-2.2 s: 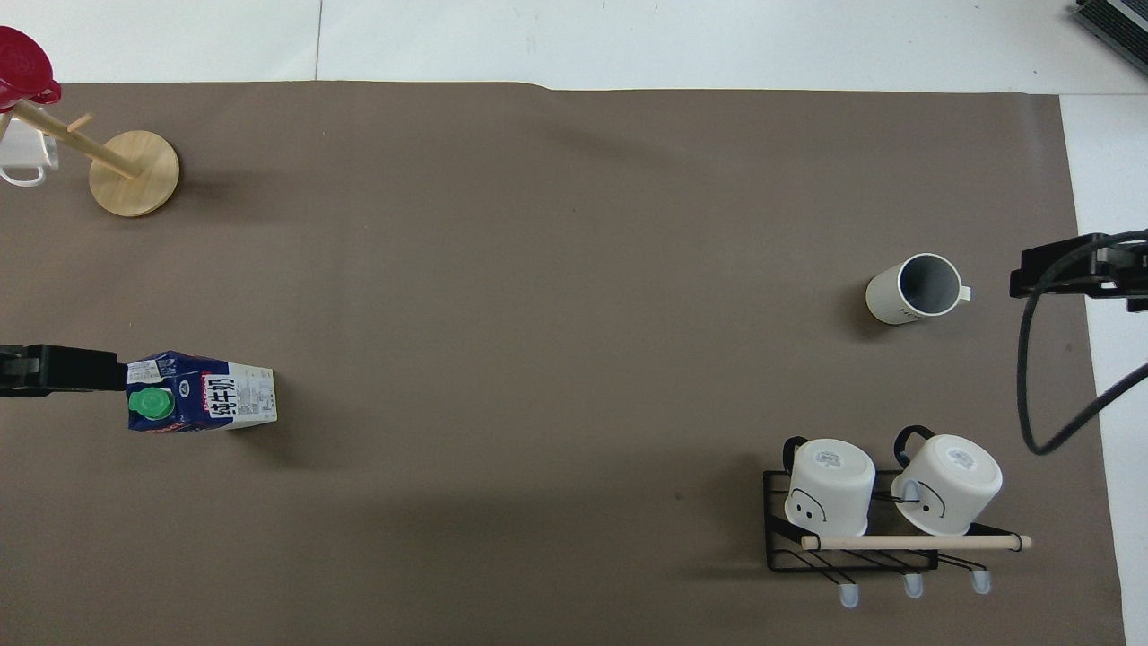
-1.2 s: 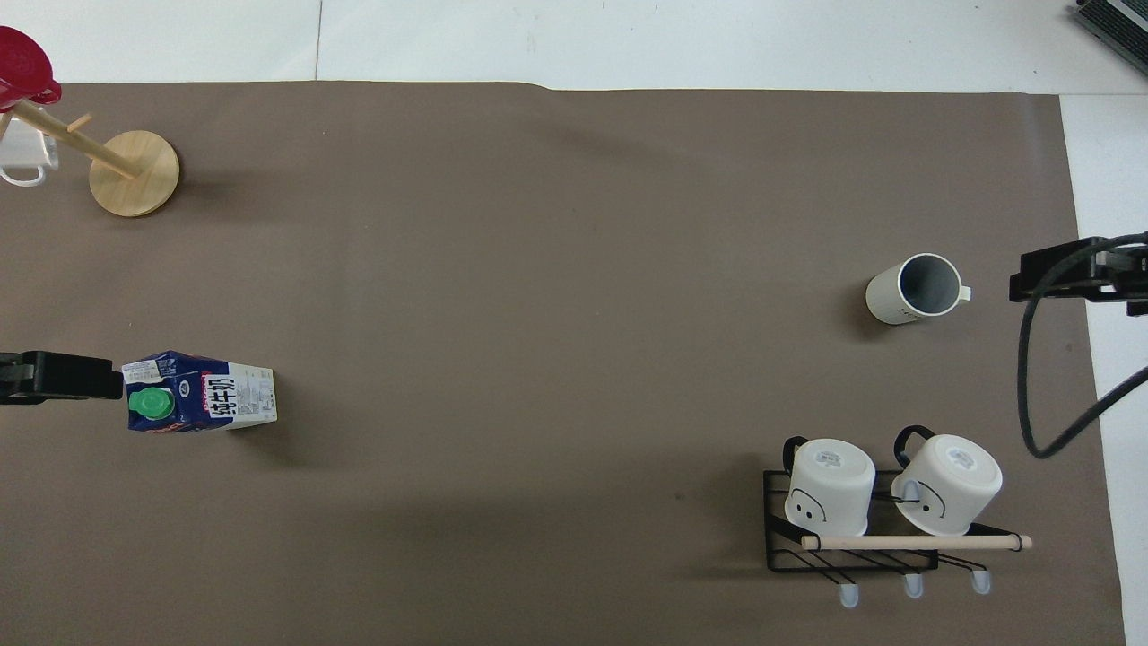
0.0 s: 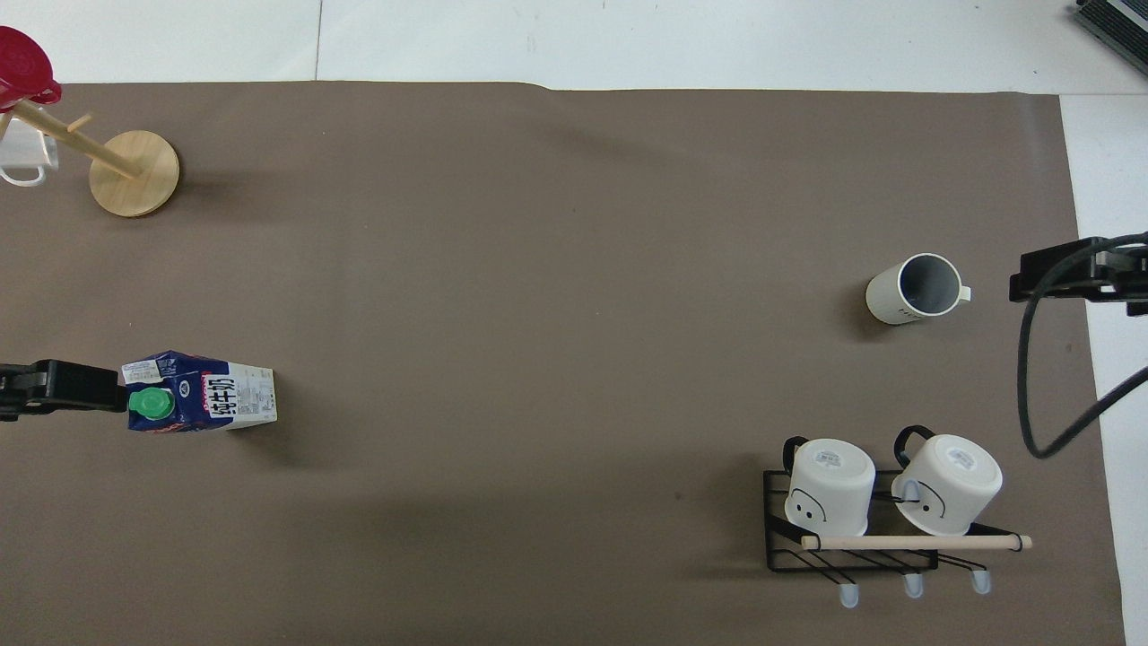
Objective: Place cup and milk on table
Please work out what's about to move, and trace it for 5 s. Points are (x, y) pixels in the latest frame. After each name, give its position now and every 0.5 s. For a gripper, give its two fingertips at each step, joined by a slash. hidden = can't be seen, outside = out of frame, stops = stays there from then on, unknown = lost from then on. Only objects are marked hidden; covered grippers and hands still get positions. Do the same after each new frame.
robot's left gripper: (113, 398)/(12, 410) (121, 391)/(23, 403) (124, 390)/(26, 401) (85, 363)/outside (83, 362)/outside (85, 362)/outside (83, 362)/outside (74, 364)/outside (109, 384)/(10, 398) (144, 386)/(52, 398) (173, 387)/(87, 397)
robot's right gripper: (1131, 301)/(1020, 288) (1132, 301)/(1020, 288) (1132, 301)/(1021, 287) (1125, 276)/(1020, 261) (1046, 269)/(957, 255) (1005, 267)/(927, 253) (967, 273)/(896, 261) (936, 289)/(874, 278) (891, 293)/(877, 291) (881, 298)/(878, 298) (747, 300)/(744, 300)

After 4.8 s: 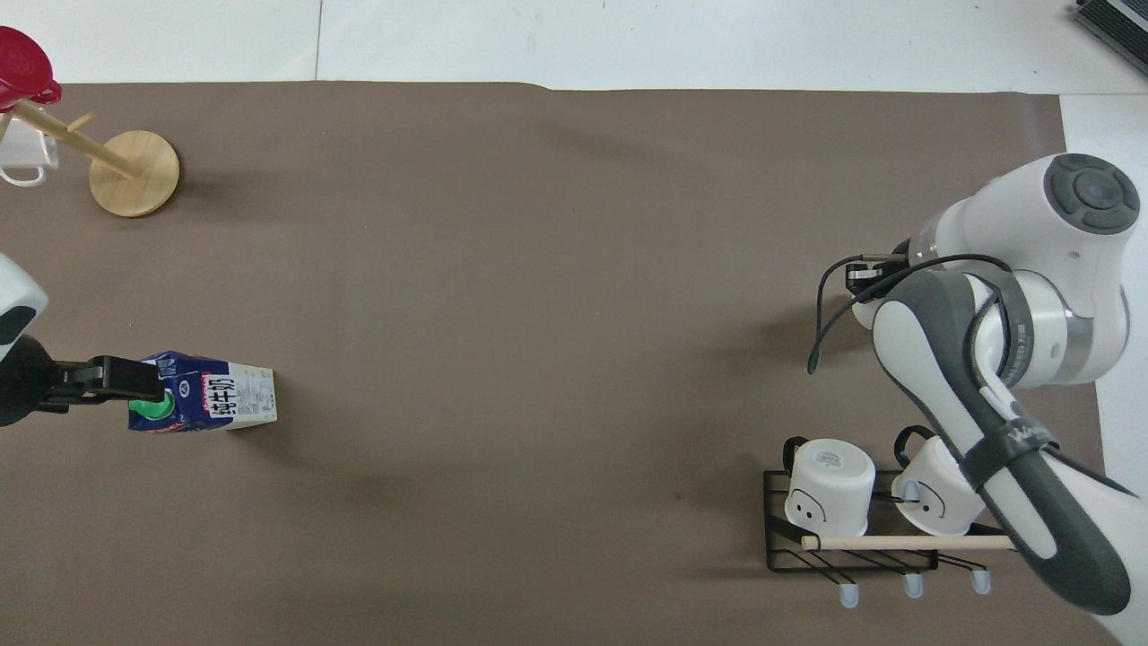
white cup with dark interior: (900, 296) hidden hidden hidden hidden hidden hidden (583, 416) stops
blue milk carton with green cap: (199, 393) (199, 393) (199, 393) (199, 393) (199, 393) (199, 393) (201, 391) (218, 376) (328, 371) (424, 388) (466, 409)
robot's left gripper: (167, 388)/(80, 399) (185, 390)/(102, 397) (198, 400)/(118, 402) (204, 396)/(126, 398) (202, 396)/(133, 396) (194, 391)/(140, 391) (187, 387)/(148, 387) (185, 371)/(146, 372) (323, 364)/(282, 368) (426, 382)/(384, 386) (473, 409)/(434, 413)
robot's right gripper: (812, 294)/(809, 294) (641, 333)/(638, 334) (501, 427)/(497, 427) (506, 427)/(503, 427) (558, 411)/(549, 409) (571, 407)/(523, 399) (626, 362)/(552, 340) (822, 330)/(736, 304) (1017, 332)/(916, 309) (1058, 338)/(947, 323) (1061, 326)/(950, 318)

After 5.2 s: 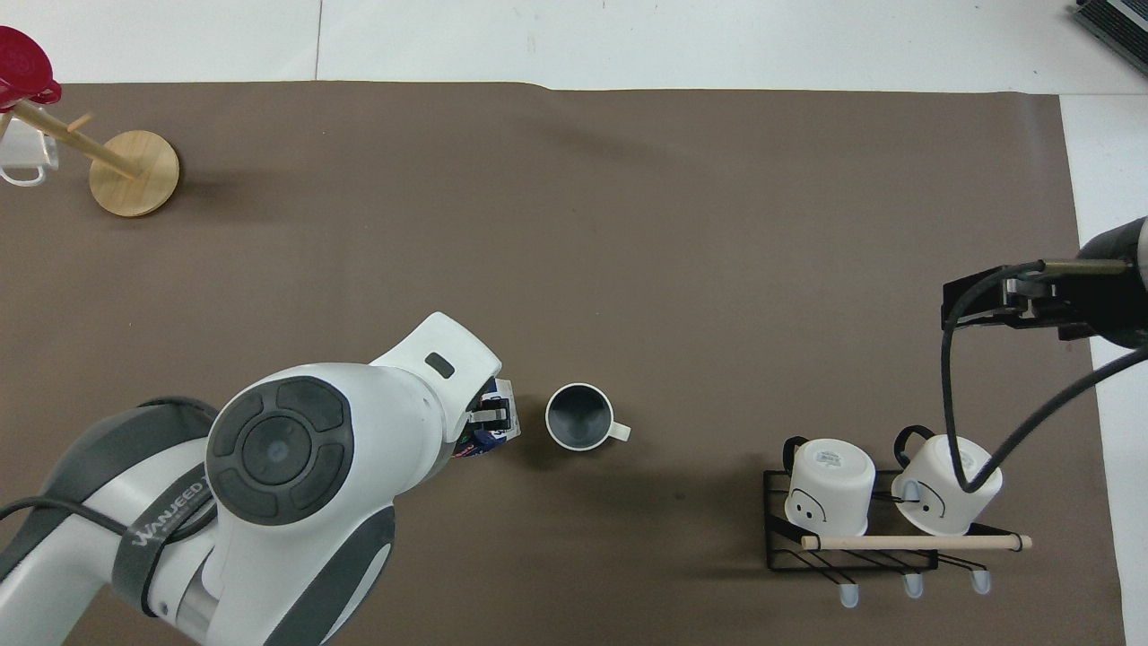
robot's left gripper: (475, 409)/(436, 413) (481, 405)/(444, 409) (483, 405)/(446, 409) (486, 405)/(448, 409) (487, 406)/(448, 409) (507, 399)/(432, 406) (485, 388)/(402, 397) (320, 368)/(221, 370) (178, 368)/(77, 365) (136, 362)/(34, 364) (132, 363)/(29, 365)

